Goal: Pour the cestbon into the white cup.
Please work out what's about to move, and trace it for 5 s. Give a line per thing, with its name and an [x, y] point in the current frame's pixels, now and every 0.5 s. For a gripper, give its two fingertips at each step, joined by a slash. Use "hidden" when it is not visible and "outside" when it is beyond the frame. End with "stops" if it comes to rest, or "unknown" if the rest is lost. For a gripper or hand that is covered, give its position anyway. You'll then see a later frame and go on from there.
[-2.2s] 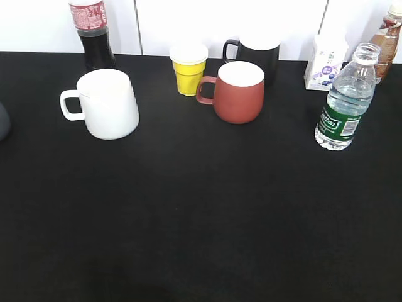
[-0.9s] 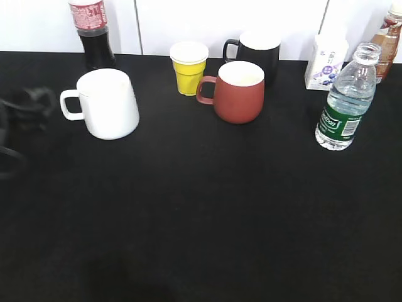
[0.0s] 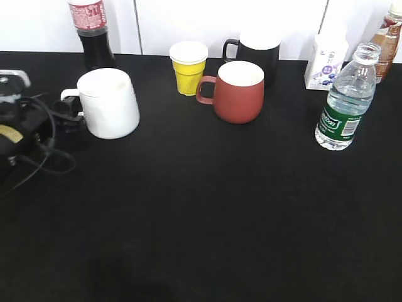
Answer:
white mug: [105, 103] [107, 92] [118, 87] [131, 94] [131, 96] [131, 97] [131, 98] [131, 99] [175, 113] [216, 109] [225, 105]
clear water bottle with green label: [347, 99] [347, 99] [347, 99] [347, 99] [347, 99] [347, 99] [346, 97] [348, 96] [330, 44] [315, 9] [317, 12]
robot's left gripper: [48, 101]/[75, 101] [80, 71]/[82, 72] [111, 57]/[113, 58] [116, 60]/[117, 61] [115, 62]/[117, 63] [115, 62]/[117, 63] [115, 65]/[117, 66] [115, 65]/[117, 66] [146, 81]/[148, 83] [207, 56]/[209, 57] [210, 60]/[212, 61]
robot's right gripper: outside outside outside outside [360, 100]/outside [336, 123]/[370, 124] [321, 118]/[363, 119] [324, 107]/[354, 111] [301, 77]/[332, 71] [303, 19]/outside [308, 13]/outside

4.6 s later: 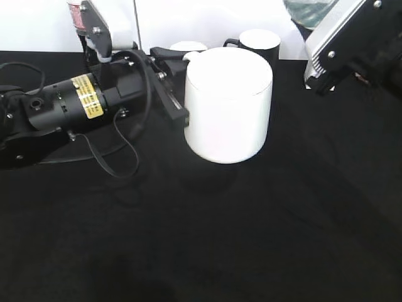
white mug: [225, 104] [225, 105] [225, 111] [226, 108] [221, 92] [161, 60] [130, 67] [138, 86] stops
clear water bottle with green label: [312, 6] [319, 15] [327, 9] [327, 9] [331, 9] [355, 19] [371, 26] [371, 27] [363, 48] [344, 89] [335, 91]
robot's left gripper: [209, 59]/[211, 61] [210, 60]/[212, 62] [211, 63]/[213, 65] [211, 64]/[214, 66] [211, 64]/[213, 66] [115, 1]/[117, 2] [98, 57]/[100, 57] [111, 71]/[114, 72] [78, 88]/[91, 90] [76, 54]/[90, 59] [71, 52]/[85, 57]
robot's right gripper: [303, 13]/outside [313, 1]/outside outside outside outside [346, 29]/[384, 23] [347, 28]/[384, 23] [347, 28]/[384, 23] [360, 76]/[395, 79] [319, 100]/[348, 103] [311, 118]/[344, 124]

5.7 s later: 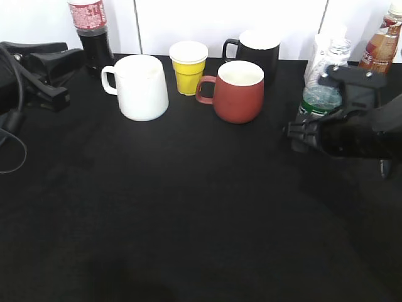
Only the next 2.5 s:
robot's left gripper: [64, 52]/[78, 56] [53, 98]/[67, 99] outside outside stops
robot's right gripper: [295, 134]/[330, 140] [259, 167]/[292, 167] outside outside stops

